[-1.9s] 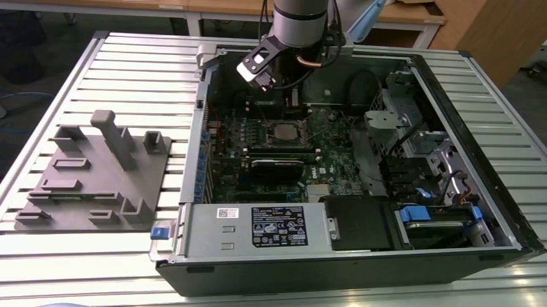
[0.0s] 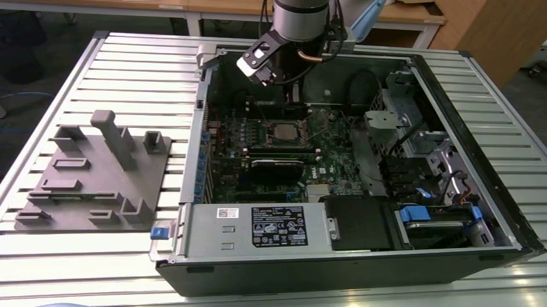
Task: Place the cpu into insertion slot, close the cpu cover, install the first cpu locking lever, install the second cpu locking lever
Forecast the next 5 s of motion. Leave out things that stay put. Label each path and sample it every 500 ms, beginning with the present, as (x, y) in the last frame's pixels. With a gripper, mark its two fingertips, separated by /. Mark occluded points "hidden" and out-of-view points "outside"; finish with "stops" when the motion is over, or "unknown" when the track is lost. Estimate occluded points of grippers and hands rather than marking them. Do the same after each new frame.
gripper: (288, 116)/(288, 116) (289, 114)/(289, 113) (289, 111)/(289, 111) (289, 111)/(289, 111) (289, 110)/(289, 110) (290, 108)/(290, 108) (290, 106)/(290, 106) stops

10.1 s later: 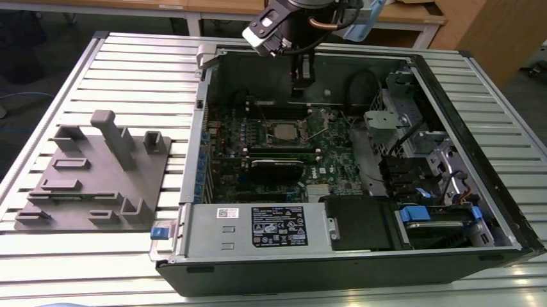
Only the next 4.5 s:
gripper: (296, 98)/(296, 97) (302, 98)/(302, 98) (308, 98)/(308, 98) (311, 98)/(311, 98) (312, 98)/(312, 98) (312, 98)/(312, 98) (312, 100)/(312, 100) (313, 101)/(313, 101) (317, 101)/(317, 101) (322, 102)/(322, 102)

